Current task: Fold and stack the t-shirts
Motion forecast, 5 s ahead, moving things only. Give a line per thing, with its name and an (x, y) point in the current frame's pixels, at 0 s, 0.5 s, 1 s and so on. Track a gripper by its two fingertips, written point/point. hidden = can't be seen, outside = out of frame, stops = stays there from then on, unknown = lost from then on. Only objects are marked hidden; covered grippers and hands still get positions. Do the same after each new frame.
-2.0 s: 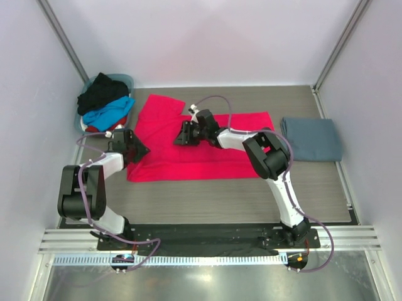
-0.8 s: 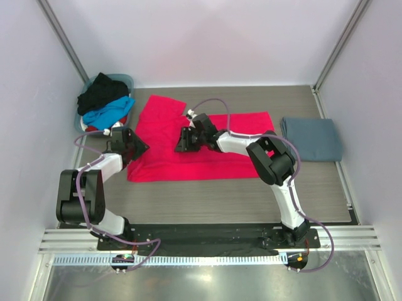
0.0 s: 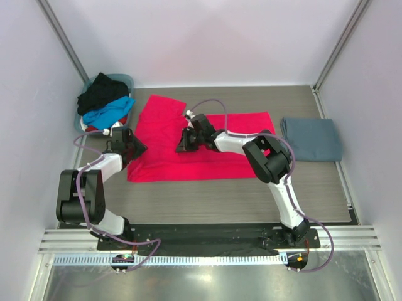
robot's left gripper: (143, 150)/(146, 147) (140, 152)/(144, 149) (140, 151)/(144, 148) (141, 144)/(145, 141) (144, 145)/(148, 142) (148, 143)/(148, 143) (143, 137)/(143, 137) (145, 135)/(145, 135) (147, 131)/(147, 131) (149, 127)/(150, 127) (139, 131)/(148, 126)
robot's right gripper: (176, 152)/(176, 152) (177, 148)/(177, 148) (180, 146)/(180, 146) (181, 144)/(181, 144) (181, 145)/(181, 145) (182, 145)/(182, 145) (182, 144)/(182, 144) (186, 140)/(186, 140) (187, 142)/(187, 142) (187, 141)/(188, 141) (189, 141)/(197, 142)

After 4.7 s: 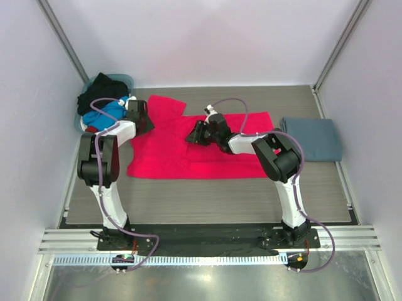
robot's left gripper: (146, 130)/(152, 127) (138, 134)/(149, 125) (153, 146)/(168, 137) (156, 149)/(170, 140) (158, 148)/(173, 139) (142, 107)/(155, 95) (140, 116)/(152, 104) (135, 114)/(147, 103) (136, 111)/(148, 100) (140, 106)/(151, 96) (142, 107)/(153, 99)
robot's right gripper: (185, 140)/(191, 141) (193, 134)/(202, 135) (208, 140)/(219, 141) (213, 139)/(224, 141) (231, 137)/(241, 140) (263, 114)/(273, 119) (267, 122)/(276, 127) (266, 117)/(274, 121) (264, 111)/(272, 115) (267, 112)/(267, 112) (268, 117)/(268, 117)

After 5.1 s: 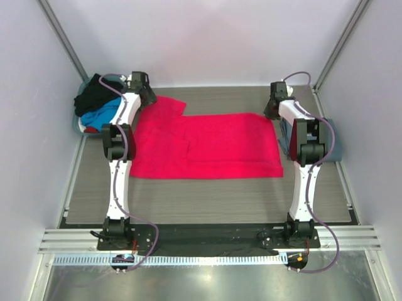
red t-shirt: (201, 143) (201, 143) (201, 143) (202, 144) (203, 145) (204, 147) (206, 153) (207, 156) stops
robot's left gripper: (143, 110)/(154, 103) (149, 110)/(151, 109) (151, 109)/(151, 109) (149, 98)/(149, 98) (147, 105)/(147, 105) (146, 111)/(146, 111) (140, 130)/(140, 130) (141, 146)/(141, 146) (130, 151)/(152, 148) (123, 154)/(141, 146) (122, 158)/(136, 149)
robot's right gripper: (268, 118)/(268, 118) (268, 121)/(268, 121) (268, 121)/(268, 121) (270, 116)/(270, 116) (271, 114)/(271, 114) (277, 119)/(277, 119) (282, 136)/(282, 136) (282, 148)/(282, 148) (278, 142)/(286, 147) (211, 136)/(218, 138) (170, 140)/(176, 142)

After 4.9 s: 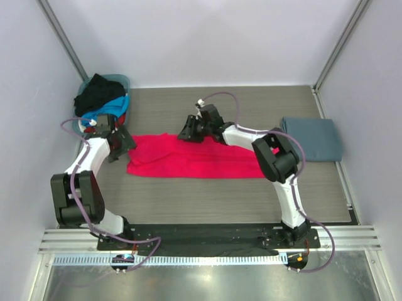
robot's left gripper: (120, 158)/(135, 148) (127, 154)/(135, 149) (129, 152)/(132, 150) (125, 153)/(129, 150) (130, 151)/(130, 151) (128, 148)/(128, 148) (130, 154)/(130, 154) (136, 166)/(136, 166) (138, 176)/(138, 176) (129, 179)/(140, 171) (131, 181)/(142, 173)
robot's right gripper: (178, 139)/(184, 140) (165, 143)/(170, 145) (168, 142)/(169, 142) (168, 141)/(168, 141) (169, 142)/(169, 142) (170, 143)/(170, 143) (172, 148)/(172, 148) (175, 165)/(179, 166) (164, 146)/(172, 146) (167, 154)/(173, 154) (164, 154)/(169, 154)

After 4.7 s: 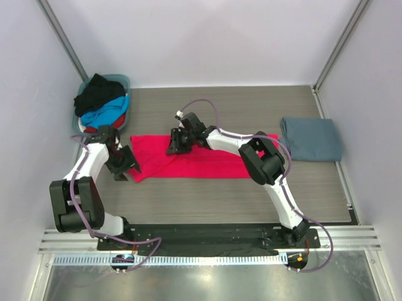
robot's left gripper: (129, 179)/(140, 172) (133, 180)/(141, 173) (138, 178)/(139, 177) (136, 172)/(136, 172) (135, 168)/(135, 168) (136, 170)/(137, 169) (130, 170)/(140, 164) (137, 163)/(146, 156) (136, 163)/(144, 158) (134, 162)/(138, 159) (136, 152)/(137, 152)
robot's right gripper: (167, 155)/(172, 155) (164, 153)/(165, 153) (164, 152)/(164, 152) (170, 155)/(170, 155) (176, 162)/(177, 162) (177, 172)/(181, 172) (158, 151)/(165, 151) (160, 164)/(166, 165) (165, 170)/(172, 171) (211, 144)/(218, 145) (260, 171)/(267, 173)

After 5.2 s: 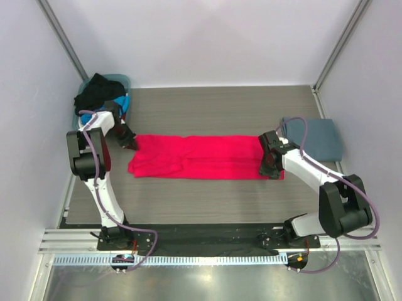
red t-shirt: (207, 157) (207, 157) (205, 160) (197, 170) (192, 166) (186, 160) (184, 158) (184, 158) (188, 157) (199, 155) (204, 151)
robot's left gripper: (138, 149)/(138, 149) (139, 149)/(139, 149) (144, 146)/(144, 146) (150, 137)/(150, 137) (177, 112)/(177, 112) (164, 99)/(170, 94) (158, 94)/(168, 85) (150, 125)/(162, 116) (143, 153)/(157, 145) (149, 165)/(163, 157) (160, 173)/(173, 166)
robot's right gripper: (263, 176)/(269, 178) (263, 175)/(268, 177) (249, 189)/(249, 189) (227, 206)/(227, 206) (176, 209)/(179, 208) (172, 171)/(185, 169) (200, 141)/(209, 143) (191, 123)/(198, 127) (190, 121)/(190, 121) (223, 122)/(223, 122) (222, 114)/(225, 118)

